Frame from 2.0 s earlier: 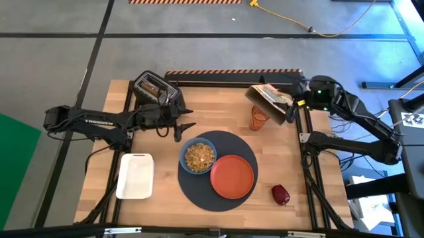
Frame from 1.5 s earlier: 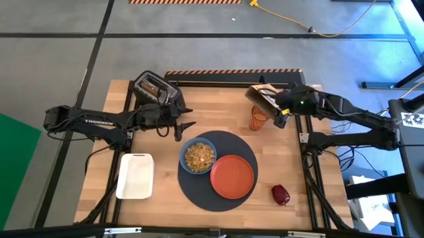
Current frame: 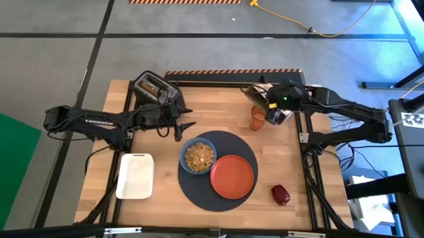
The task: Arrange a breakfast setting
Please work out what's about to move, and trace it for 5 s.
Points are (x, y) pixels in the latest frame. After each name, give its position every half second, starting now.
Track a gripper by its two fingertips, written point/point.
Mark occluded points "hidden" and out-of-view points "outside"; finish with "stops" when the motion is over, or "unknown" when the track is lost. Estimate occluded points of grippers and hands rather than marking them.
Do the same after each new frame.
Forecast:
cereal box: (271, 104) (276, 96) (283, 87) (283, 86) (284, 85) (284, 84) (284, 84) (284, 86) (278, 94) (270, 104) (270, 104)
robot's right gripper: (263, 104)/(268, 95) (275, 93)/(277, 91) (295, 70)/(295, 70) (292, 72)/(292, 72) (292, 72)/(292, 72) (288, 73)/(288, 73) (289, 69)/(289, 69) (291, 59)/(291, 59) (288, 69)/(289, 67) (280, 73)/(282, 70) (268, 88)/(273, 80)

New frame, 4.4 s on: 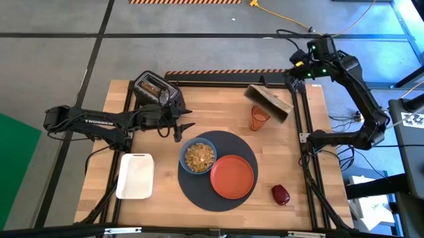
cereal box: (270, 104) (270, 104) (270, 104) (271, 104) (275, 99) (273, 101) (271, 104) (271, 104) (271, 104) (278, 93) (289, 85)
robot's right gripper: (282, 75)/(283, 74) (269, 82)/(274, 75) (263, 100)/(267, 93) (264, 101)/(268, 94) (270, 98)/(272, 95) (285, 72)/(285, 72) (280, 75)/(282, 74) (268, 103)/(274, 96) (274, 103)/(278, 98) (283, 90)/(283, 90) (295, 79)/(295, 79)

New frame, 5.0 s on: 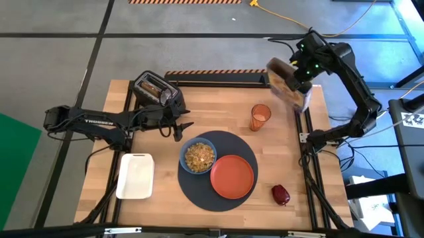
robot's right gripper: (295, 79)/(295, 79) (292, 80)/(292, 80) (293, 82)/(293, 82) (291, 82)/(295, 79) (290, 76)/(298, 71) (292, 73)/(300, 68) (293, 71)/(301, 67) (295, 69)/(303, 64) (295, 69)/(303, 64) (293, 66)/(301, 62) (294, 64)/(303, 60)

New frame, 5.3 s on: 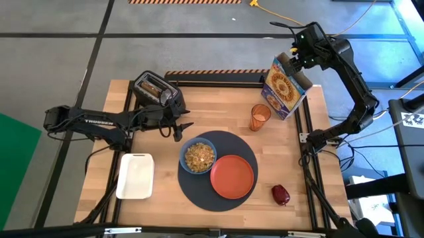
robot's left gripper: (191, 112)/(194, 123) (191, 112)/(194, 123) (191, 112)/(194, 123) (191, 112)/(194, 123) (190, 112)/(194, 122) (190, 112)/(194, 123) (190, 112)/(194, 123) (190, 112)/(193, 123) (191, 113)/(194, 124) (200, 118)/(201, 129) (202, 123)/(202, 134)
robot's right gripper: (294, 64)/(303, 60) (294, 64)/(303, 59) (293, 60)/(302, 55) (283, 56)/(290, 50) (260, 80)/(263, 70) (241, 117)/(241, 107) (234, 139)/(235, 129) (231, 145)/(232, 136) (230, 145)/(231, 135) (230, 144)/(232, 135) (230, 148)/(230, 139)

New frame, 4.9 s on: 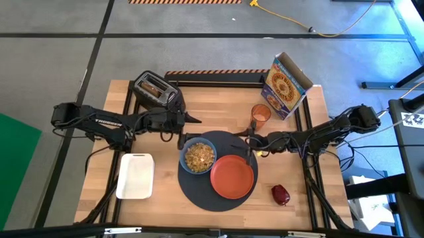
robot's left gripper: (202, 123)/(202, 134) (197, 110)/(200, 122) (169, 83)/(173, 94) (156, 86)/(156, 95) (153, 84)/(152, 91) (151, 83)/(149, 88) (154, 86)/(153, 91) (152, 88)/(150, 93) (152, 87)/(151, 92) (152, 90)/(152, 91) (149, 86)/(148, 87)

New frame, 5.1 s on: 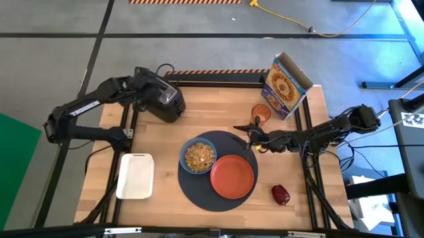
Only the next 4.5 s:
slice of toast: hidden hidden (166, 110) (195, 134) (222, 160) (228, 165) (231, 169) (231, 174) stops
robot's left gripper: (148, 86)/(148, 87) (145, 88)/(145, 89) (160, 106)/(160, 108) (188, 125)/(187, 126) (217, 154)/(217, 155) (225, 161)/(225, 162) (225, 163)/(225, 164) (226, 151)/(226, 159) (229, 155)/(226, 165) (238, 151)/(234, 161)
robot's right gripper: (230, 136)/(233, 127) (217, 134)/(220, 122) (204, 129)/(207, 117) (225, 121)/(232, 109) (240, 120)/(248, 109) (241, 121)/(250, 110) (241, 121)/(249, 111) (240, 131)/(246, 120) (255, 163)/(261, 153) (276, 201)/(284, 196)

